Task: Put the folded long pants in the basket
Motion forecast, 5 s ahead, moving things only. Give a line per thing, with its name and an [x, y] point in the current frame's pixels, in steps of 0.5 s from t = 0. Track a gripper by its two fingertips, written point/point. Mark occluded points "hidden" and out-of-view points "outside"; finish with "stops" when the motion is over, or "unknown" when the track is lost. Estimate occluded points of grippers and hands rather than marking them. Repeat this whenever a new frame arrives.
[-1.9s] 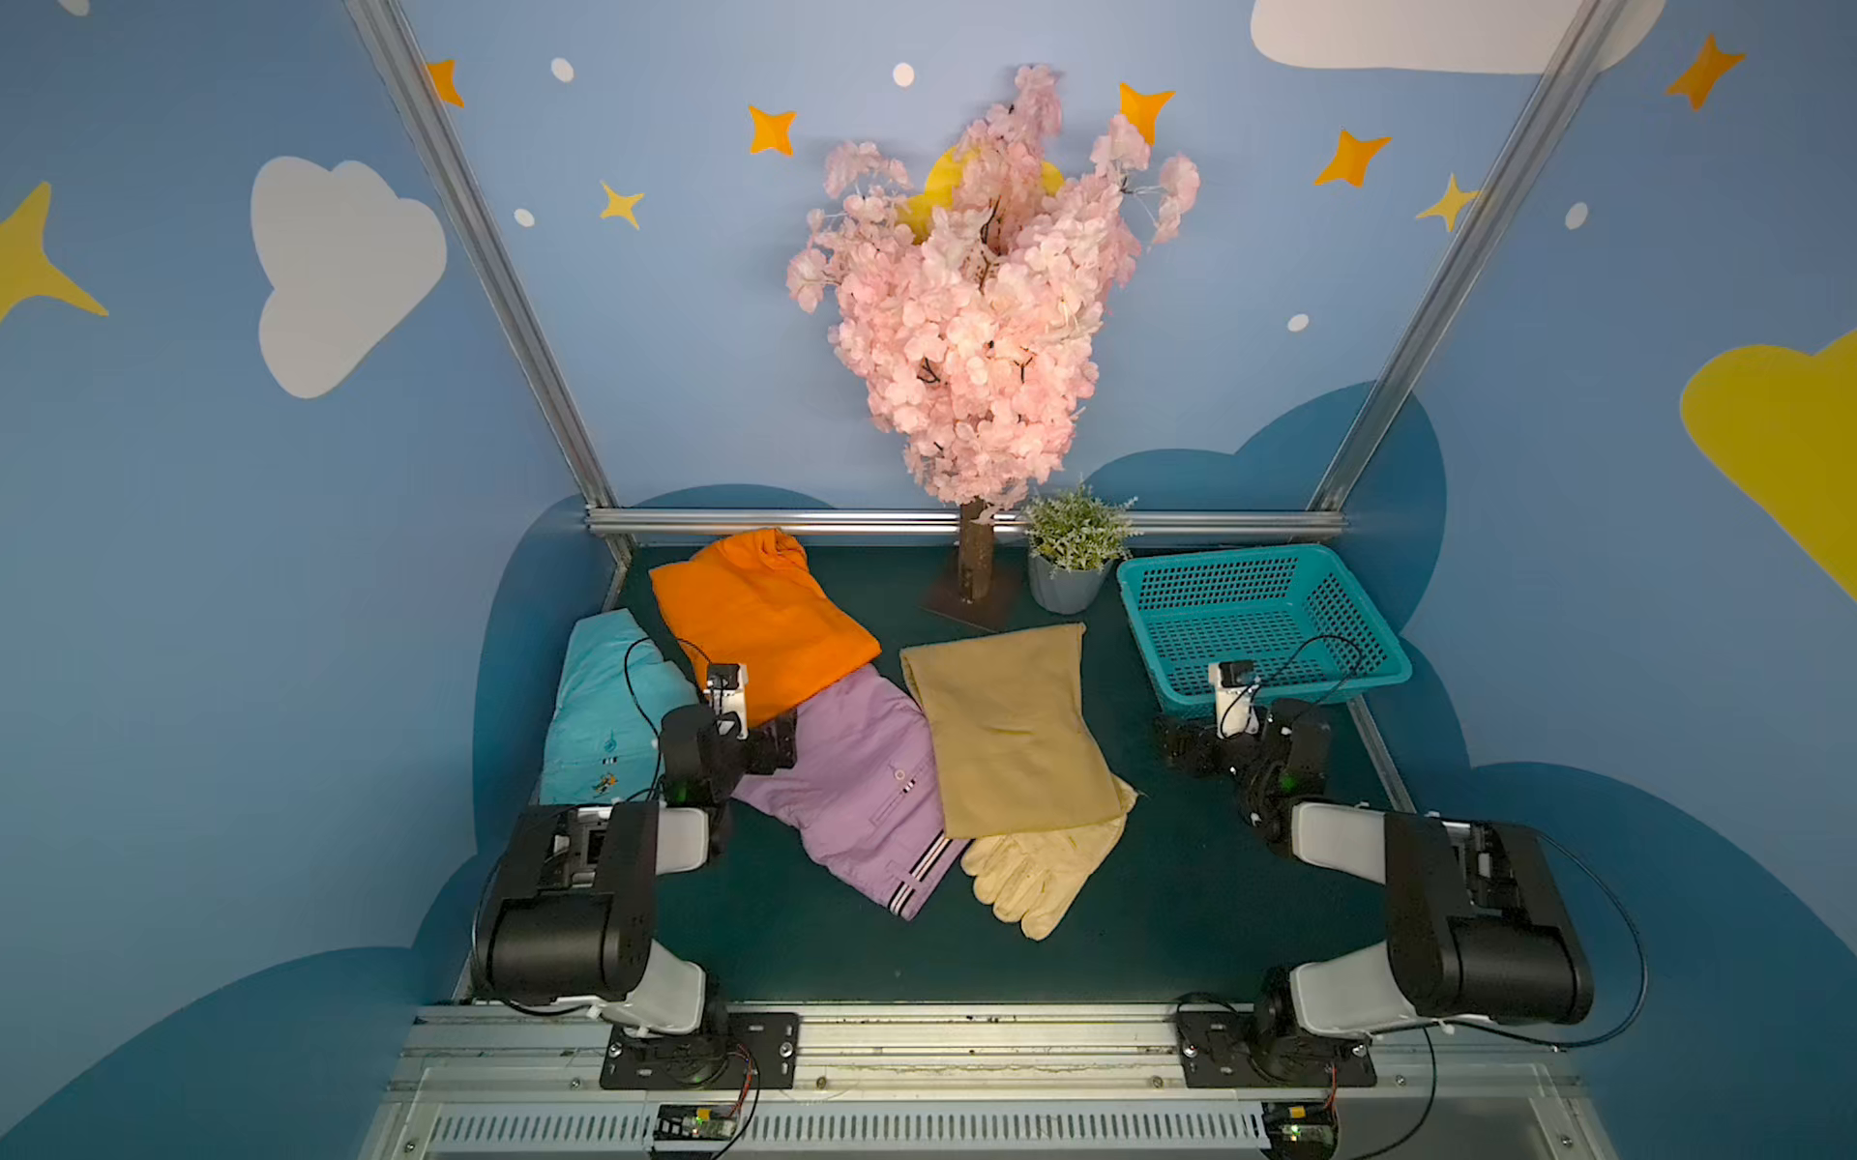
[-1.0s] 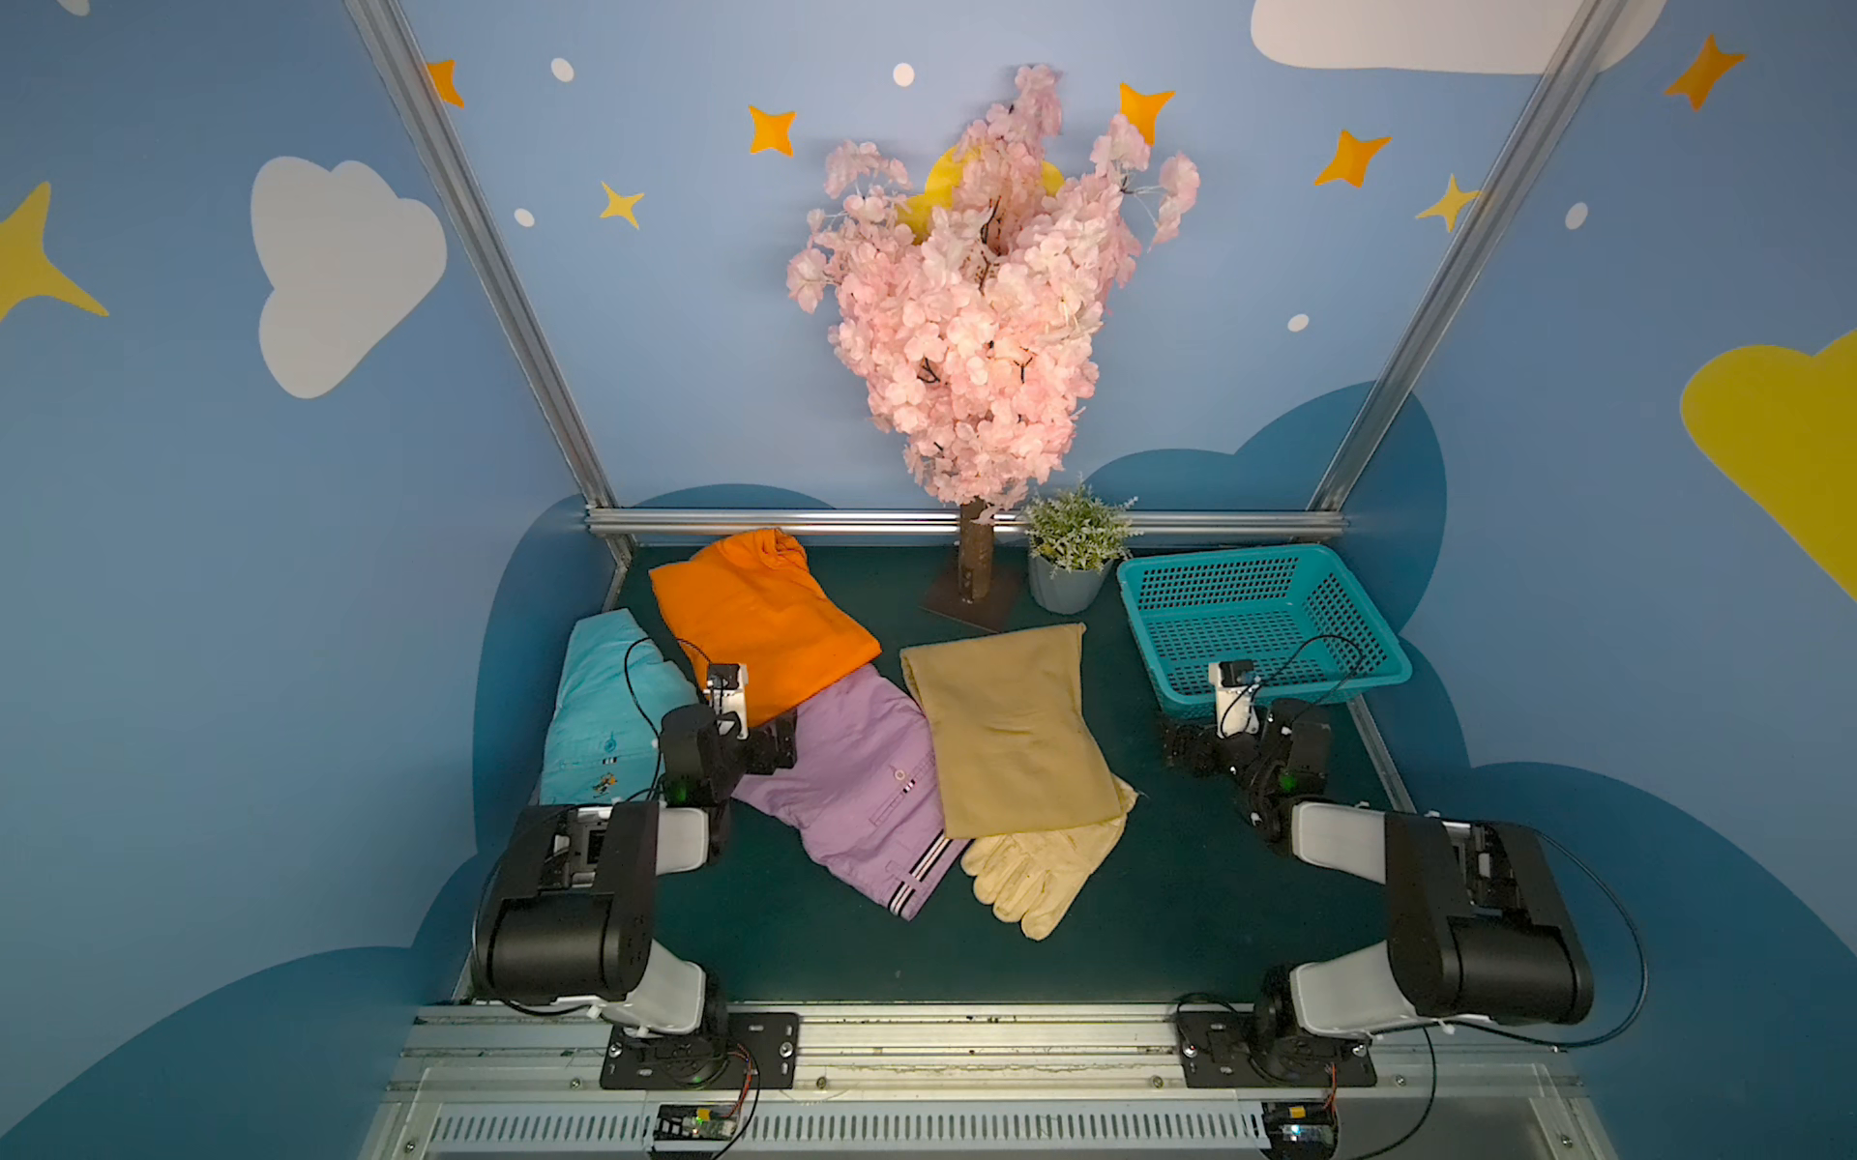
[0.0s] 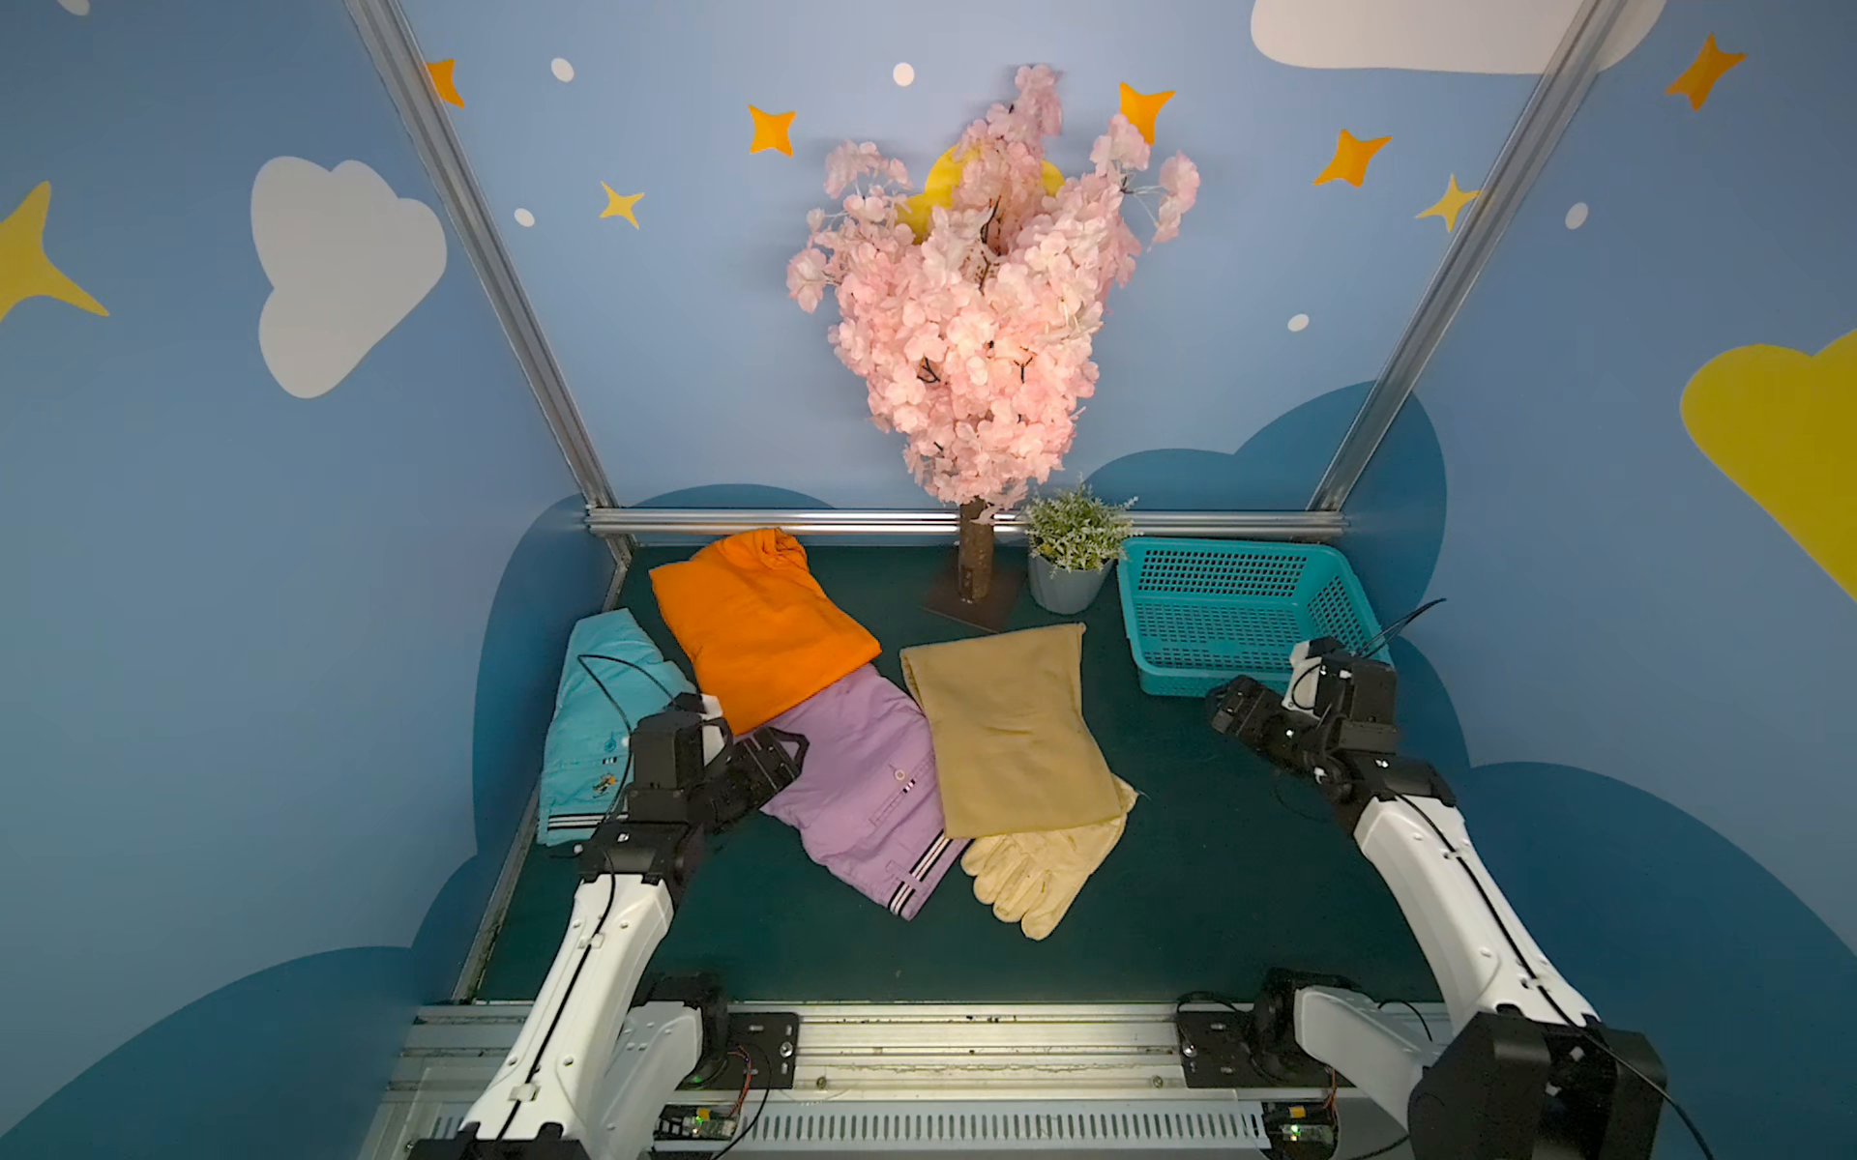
teal plastic basket: [1248, 618] [1245, 621] [1240, 671] [1239, 733] [1257, 765] [1270, 774] stops
robot's left gripper: [767, 774]/[808, 742] [825, 790]/[875, 775] [828, 802]/[878, 790] [828, 802]/[878, 789] [843, 809]/[893, 798] [864, 804]/[912, 789] [842, 797]/[893, 791] [826, 796]/[880, 790] stops
robot's right gripper: [1207, 695]/[1256, 724] [1174, 621]/[1226, 639] [1202, 714]/[1236, 724] [1173, 822]/[1208, 831] [1148, 753]/[1200, 764] [1042, 829]/[1087, 839] [975, 791]/[1024, 818] [1006, 796]/[1047, 834] [1008, 807]/[1042, 852] [1007, 797]/[1030, 837] [1010, 799]/[1021, 819]

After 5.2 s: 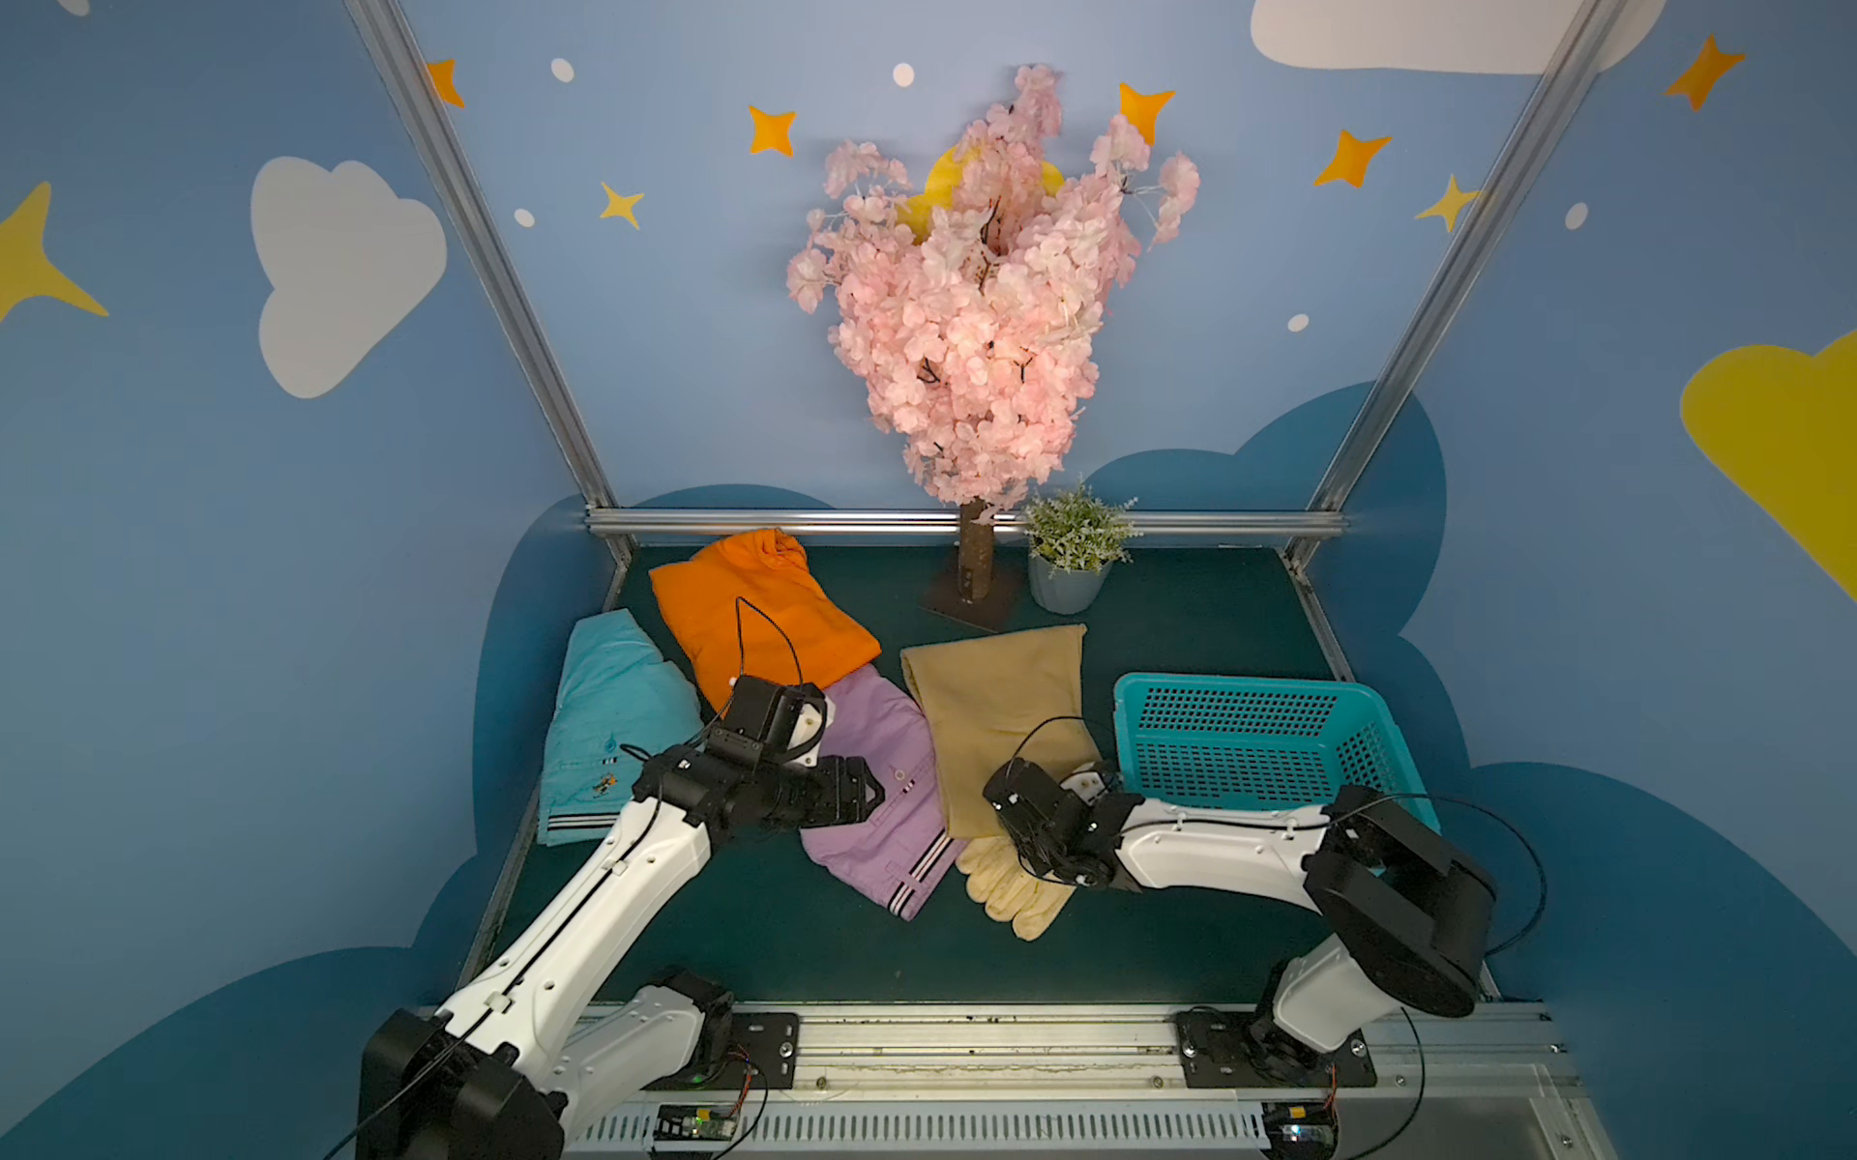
folded khaki pants: [1010, 731] [1010, 730] [1010, 728] [1010, 728] [1008, 728] [988, 724] [945, 751] [923, 803] stops
robot's left gripper: [827, 800]/[881, 793] [843, 760]/[898, 751] [894, 641]/[934, 627] [889, 660]/[926, 650] [913, 661]/[923, 658] [895, 641]/[898, 641] [794, 735]/[797, 734] [750, 780]/[812, 759] [799, 728]/[842, 716] [821, 757]/[845, 748] [839, 759]/[840, 759]
robot's right gripper: [1014, 800]/[1019, 809] [1019, 791]/[1024, 797] [1022, 790]/[1027, 796] [1018, 795]/[1024, 801] [1022, 797]/[1028, 803] [1023, 768]/[1030, 772] [1006, 796]/[1013, 797] [1013, 851]/[1019, 851] stops

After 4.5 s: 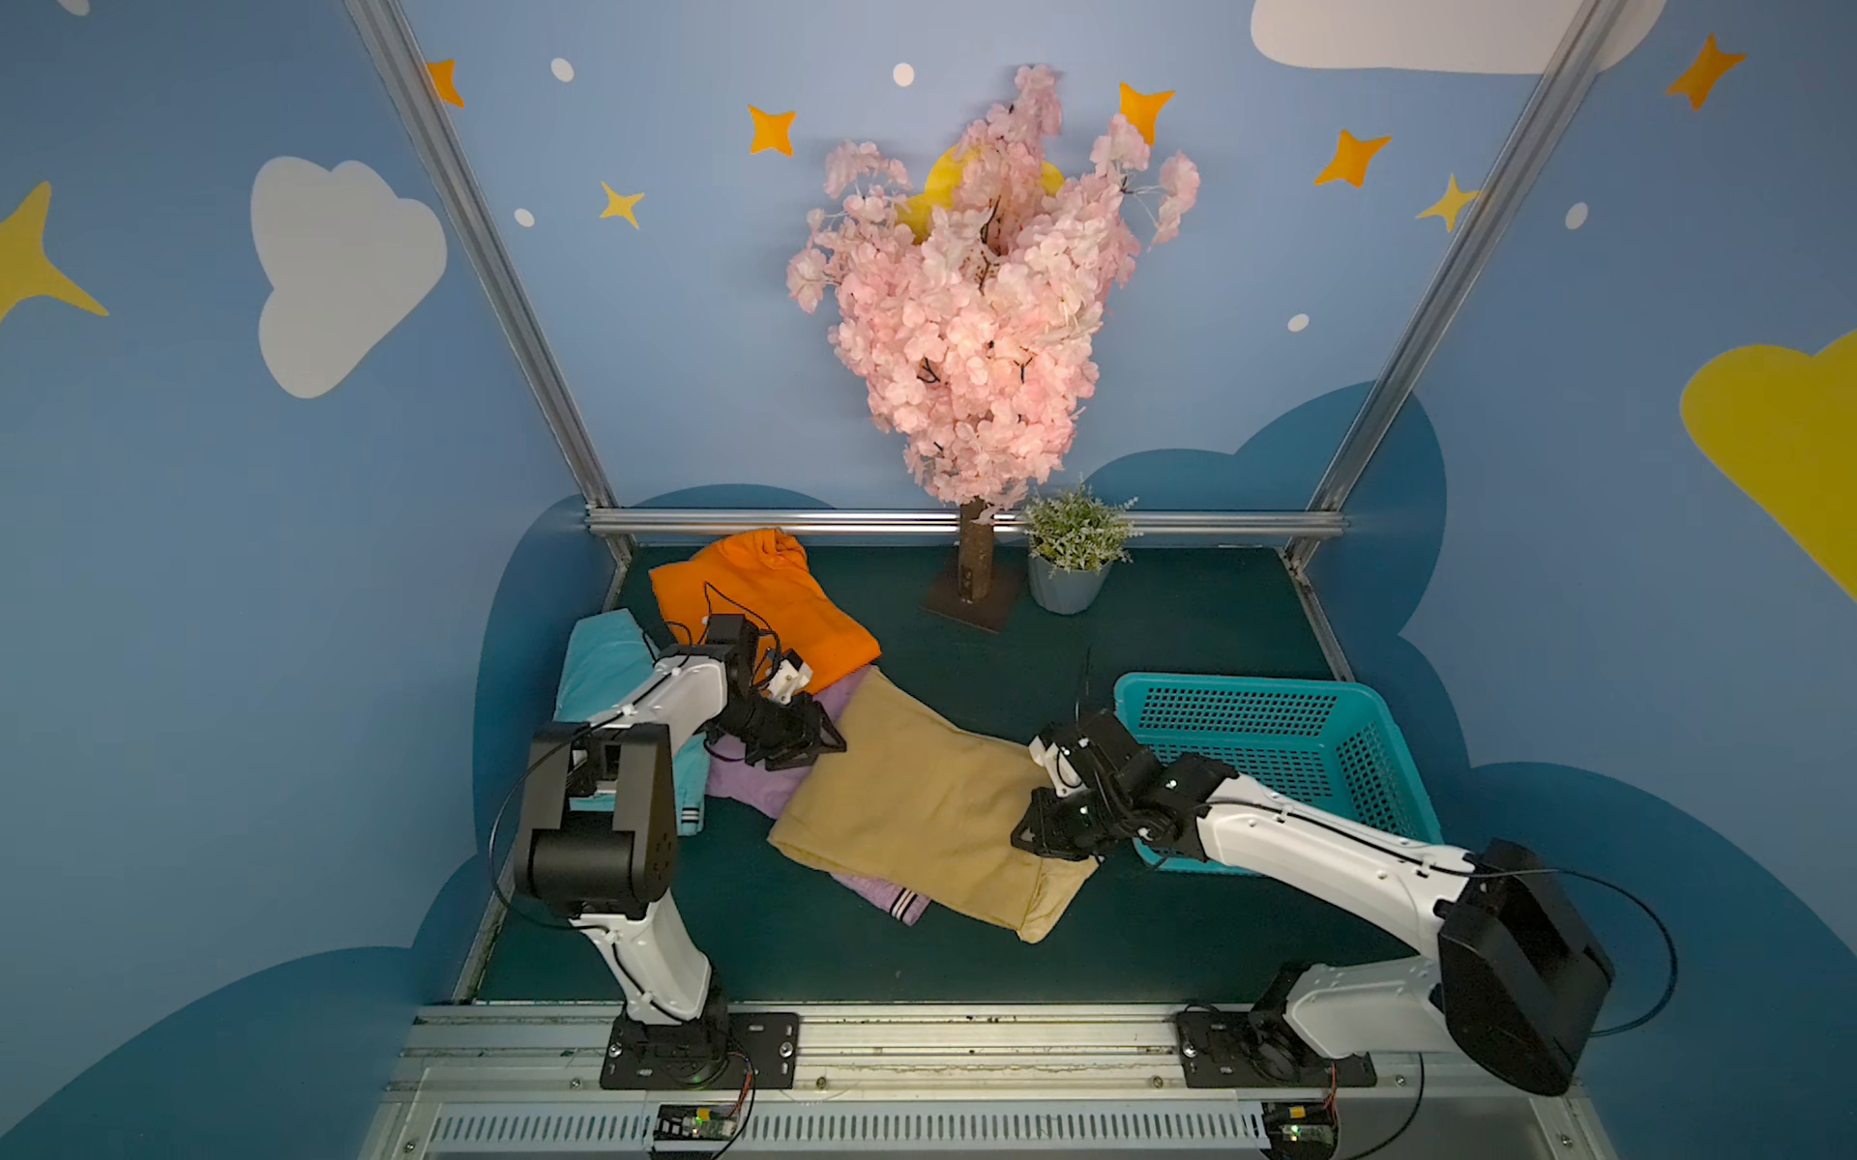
teal plastic basket: [1271, 774] [1271, 774] [1272, 775] [1276, 777] [1277, 777] [1249, 758] [1233, 764] [1233, 768] [1211, 768] [1171, 769] [1158, 773]
folded khaki pants: [926, 803] [929, 800] [1008, 779] [1200, 734] [1259, 763] [1206, 767] [1159, 753] [1227, 737] [1212, 771] [1163, 778] [1160, 775]
cream work glove: [1042, 844] [1042, 844] [1042, 844] [1042, 844] [1042, 844] [1030, 851] [1016, 858] [1016, 858] [1001, 868] [971, 884] [957, 887]
robot's left gripper: [821, 757]/[845, 748] [839, 759]/[840, 759] [833, 712]/[833, 712] [1073, 711]/[1074, 711] [1163, 733]/[1163, 733] [1073, 759]/[1073, 759] [1028, 746]/[1028, 745] [1146, 706]/[1146, 706] [1085, 778]/[1085, 778] [1012, 779]/[1013, 779] [1067, 767]/[1067, 767]
robot's right gripper: [1016, 839]/[1023, 839] [1016, 838]/[1023, 839] [1058, 777]/[1065, 777] [1316, 711]/[1326, 714] [1349, 744]/[1360, 746] [1298, 751]/[1308, 753] [1259, 750]/[1268, 752] [1344, 721]/[1355, 723] [1305, 745]/[1315, 746] [1235, 762]/[1244, 763] [1265, 735]/[1274, 736]

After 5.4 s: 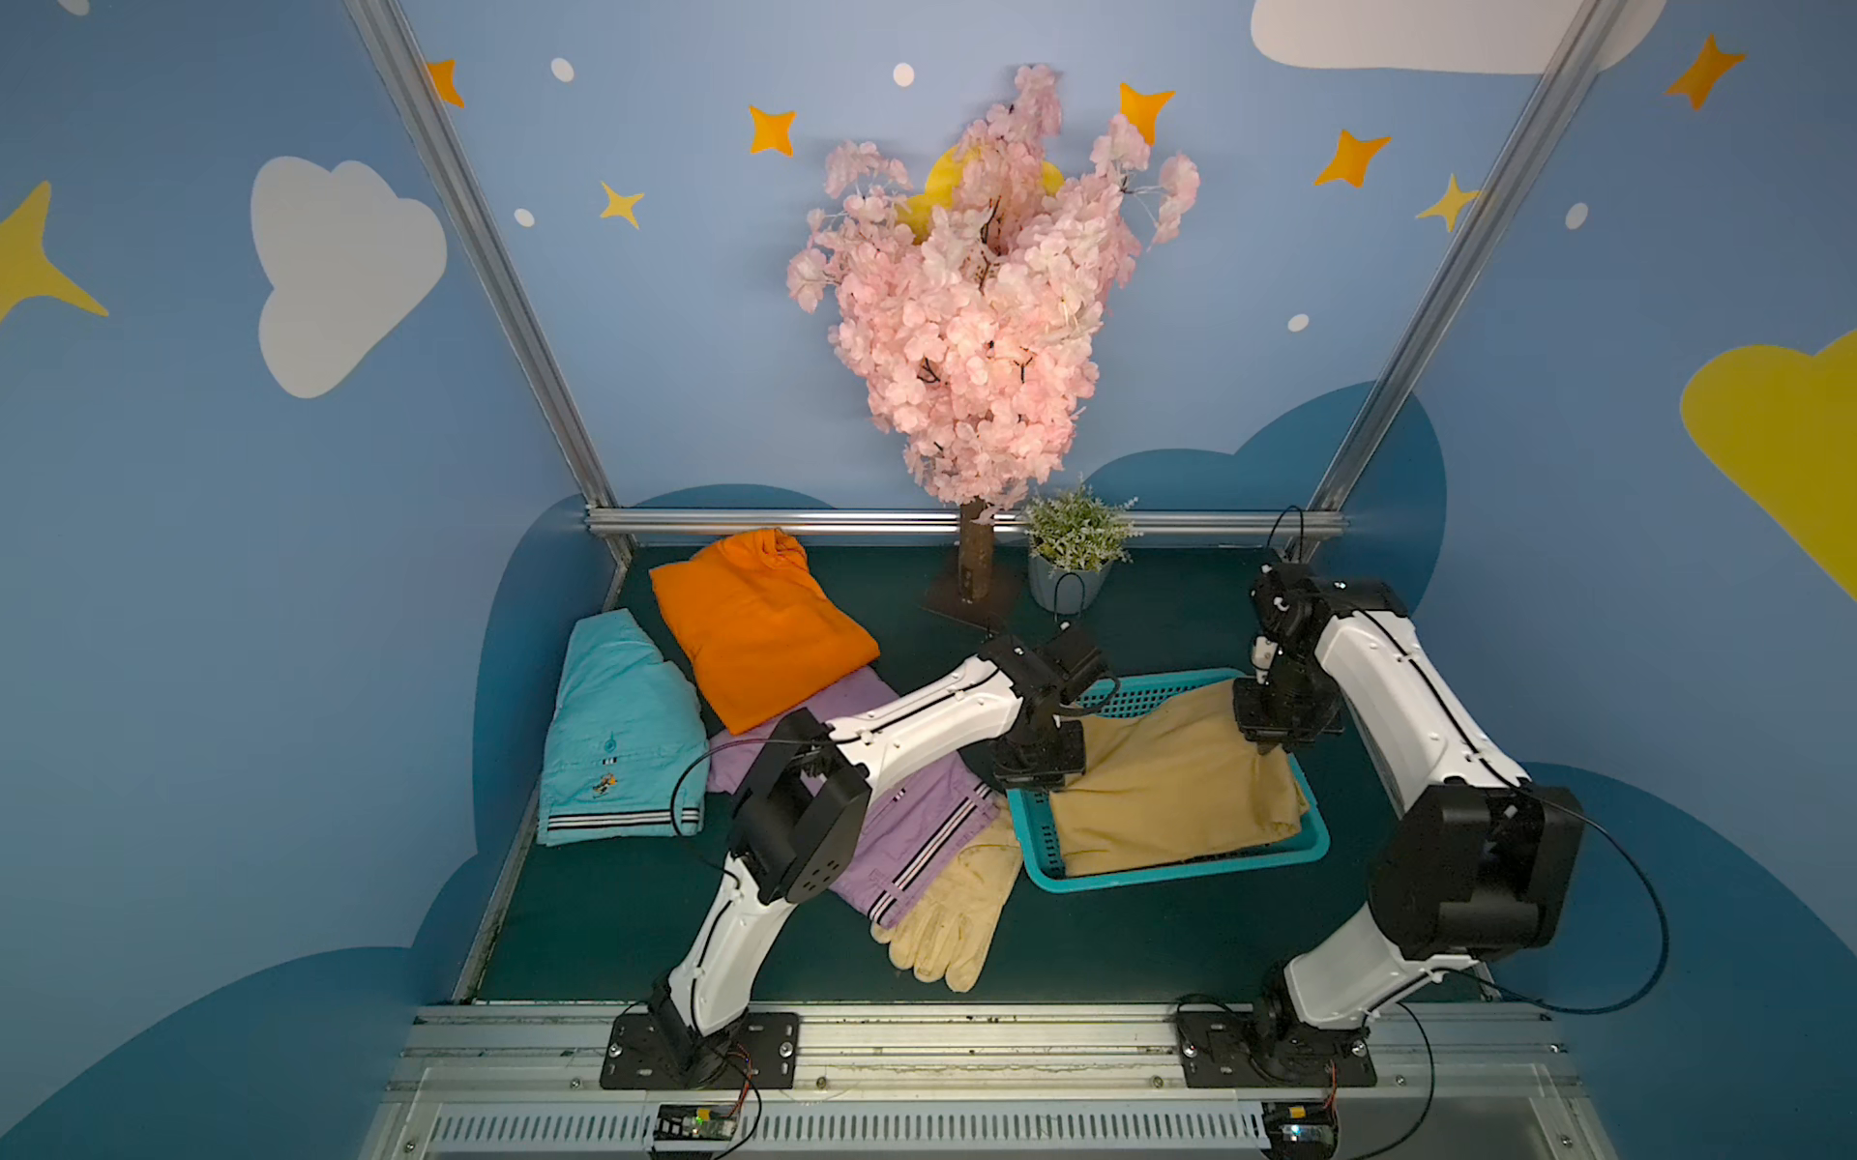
robot's left gripper: [1051, 784]/[1052, 784] [1031, 782]/[1064, 782] [1073, 753]/[1088, 753] [1076, 785]/[1088, 786] [1002, 707]/[1060, 711] [771, 769]/[846, 752] [736, 808]/[815, 794] stops
robot's right gripper: [1266, 750]/[1275, 750] [1253, 773]/[1264, 773] [1249, 710]/[1268, 712] [1228, 745]/[1229, 745] [1187, 676]/[1235, 689] [1196, 694]/[1229, 713] [939, 843]/[990, 857] [903, 837]/[945, 862] [915, 834]/[953, 863] [906, 842]/[935, 867] [912, 847]/[928, 860]

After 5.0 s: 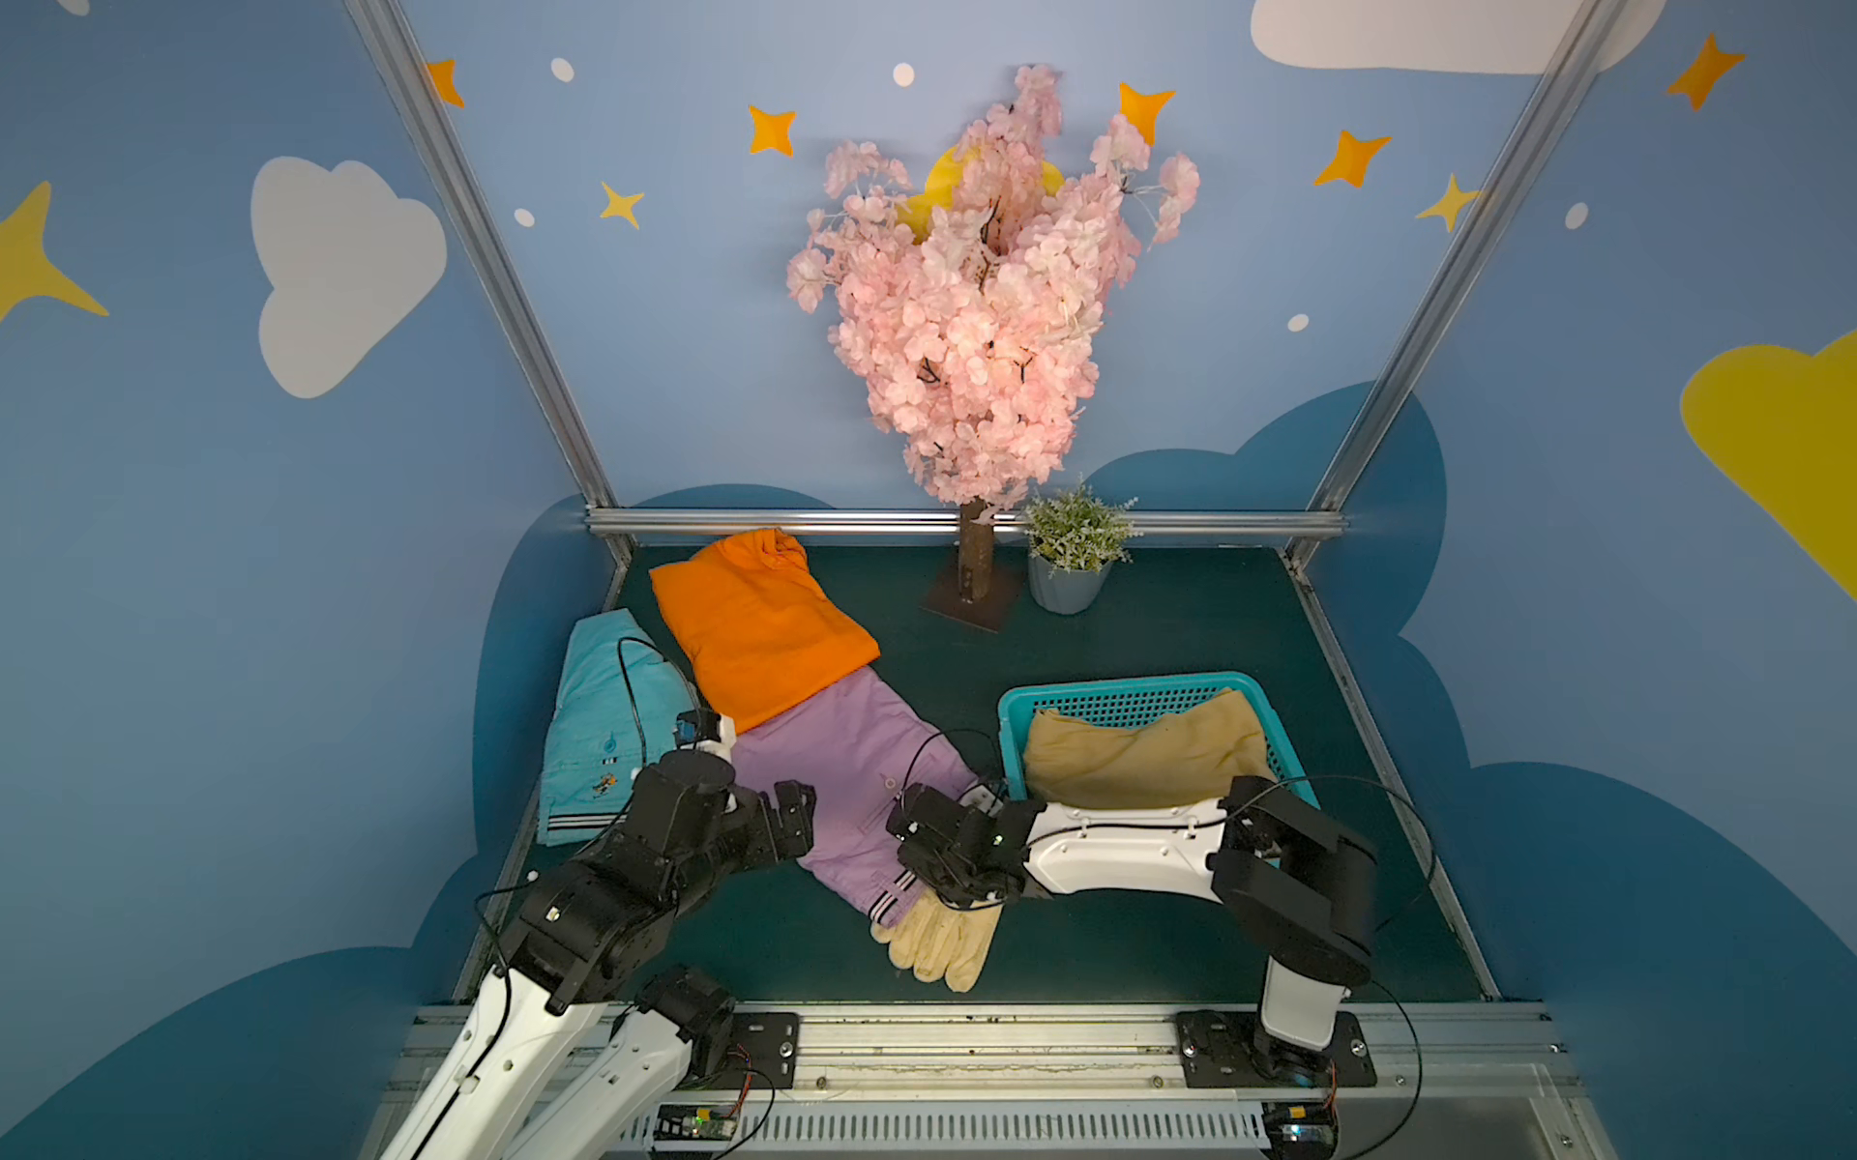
folded purple pants: [853, 789] [853, 789] [871, 803] [889, 837] [897, 845] [900, 847] [900, 844] [918, 799] [1036, 763] [1155, 767] [1178, 756]
robot's left gripper: [732, 805]/[811, 791] [732, 805]/[811, 791] [742, 805]/[821, 791] [781, 800]/[851, 779] [780, 829]/[833, 802] [784, 833]/[815, 817] [806, 822]/[806, 822] [780, 757]/[780, 757] [919, 738]/[919, 738] [1041, 753]/[1041, 753] [1064, 747]/[1064, 747]
robot's right gripper: [911, 847]/[929, 861] [913, 840]/[918, 843] [908, 793]/[914, 794] [988, 853]/[994, 851] [1000, 849]/[1005, 848] [999, 850]/[1005, 849] [1000, 847]/[1005, 846] [986, 789]/[991, 787] [1179, 720]/[1184, 721] [1238, 745]/[1244, 746] [1272, 723]/[1278, 724]

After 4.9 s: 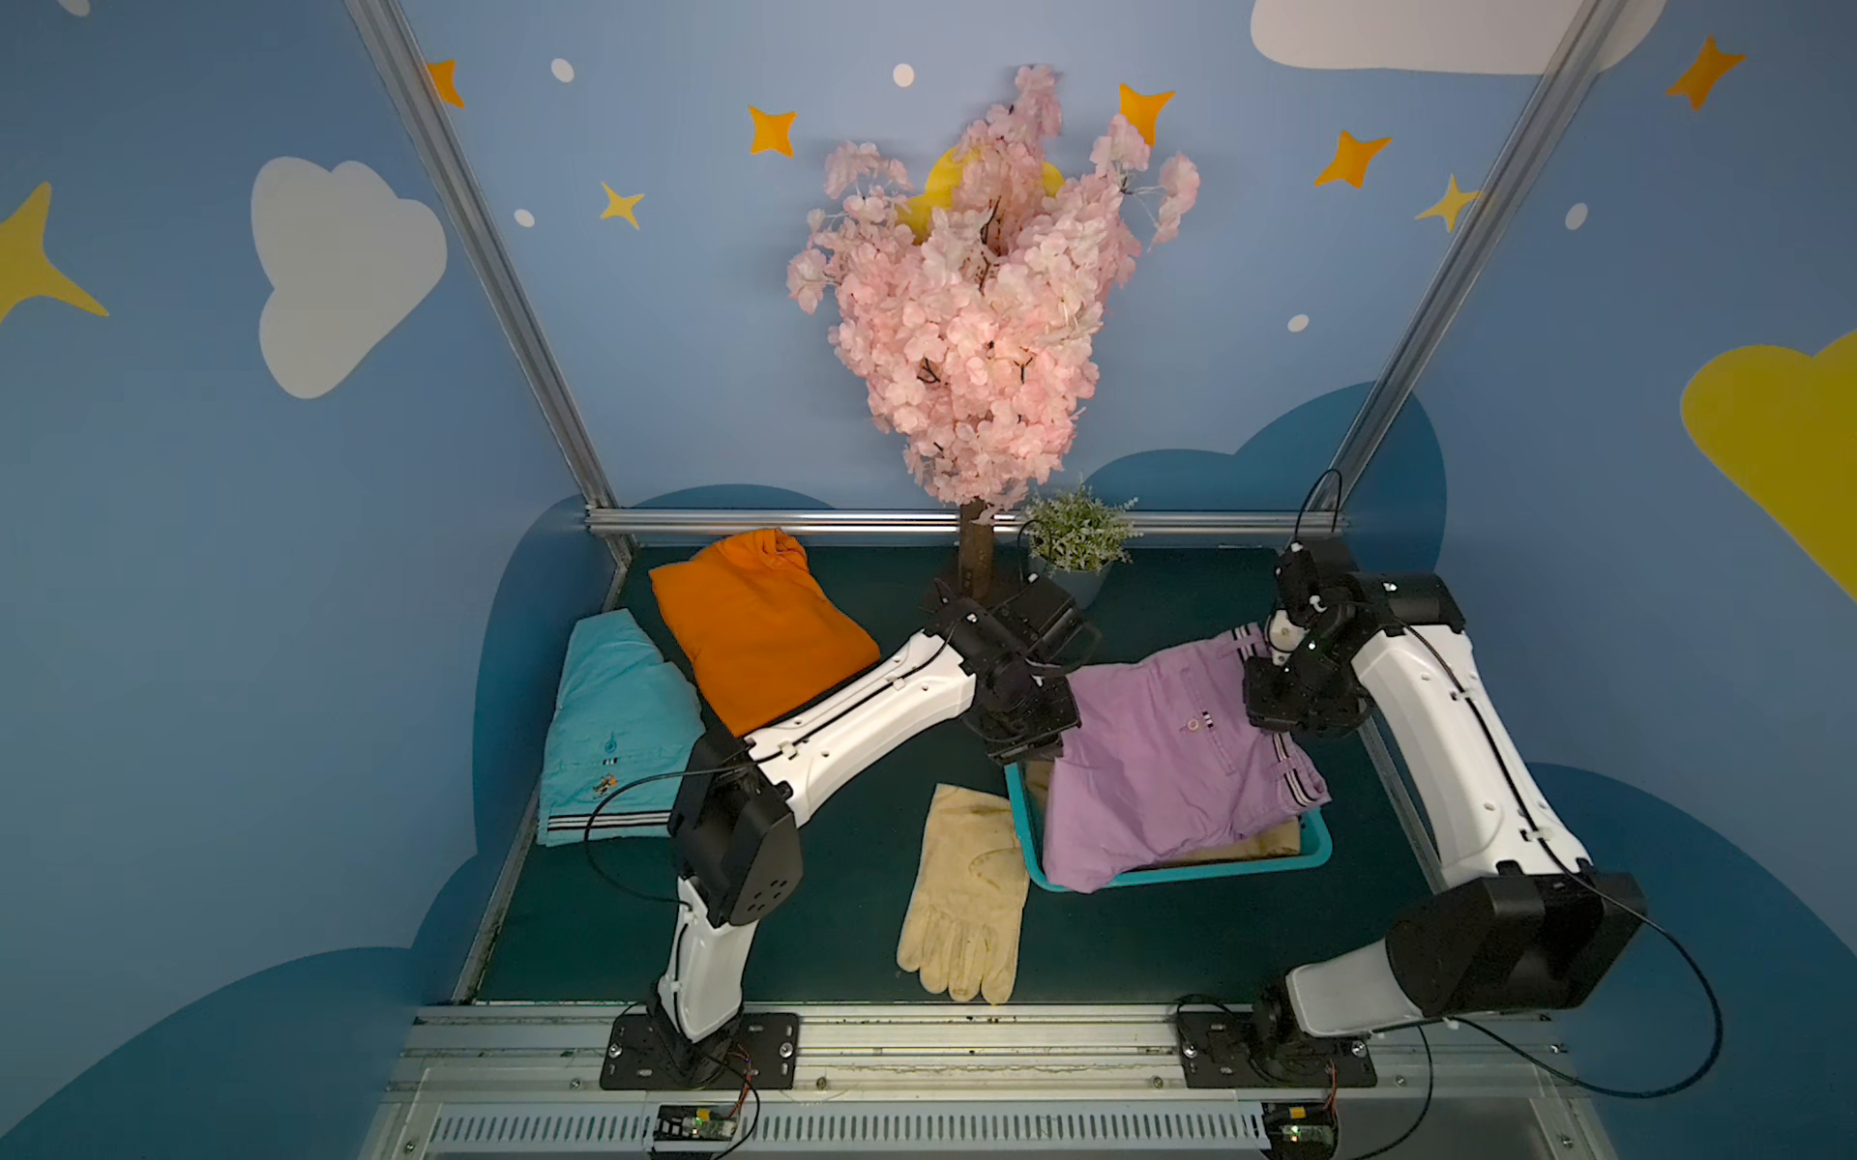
teal plastic basket: [1164, 780] [1164, 780] [1164, 780] [1164, 780] [1160, 780] [1158, 780] [1154, 780] [1098, 780] [1043, 777] stops
folded purple pants: [1175, 757] [1196, 748] [1178, 774] [1166, 783] [1168, 783] [1169, 783] [1167, 783] [1108, 781] [1055, 780] stops
cream work glove: [963, 893] [963, 893] [963, 893] [963, 893] [963, 893] [963, 893] [959, 895] [921, 908] [884, 920] stops
robot's left gripper: [1058, 749]/[1059, 749] [1071, 750]/[1071, 750] [1048, 775]/[1048, 775] [1033, 783]/[1033, 783] [1031, 783]/[1032, 783] [1005, 745]/[1039, 740] [1056, 805]/[1074, 804] [970, 785]/[985, 782] [913, 784]/[928, 778] [830, 721]/[885, 701] [683, 804]/[749, 752]
robot's right gripper: [1268, 726]/[1274, 727] [1295, 717]/[1302, 717] [1284, 744]/[1291, 744] [1268, 758]/[1274, 757] [1267, 761]/[1278, 761] [1258, 718]/[1328, 725] [1245, 729]/[1311, 736] [1214, 747]/[1285, 753] [1157, 745]/[1219, 753] [1118, 689]/[1178, 705] [862, 709]/[916, 727]

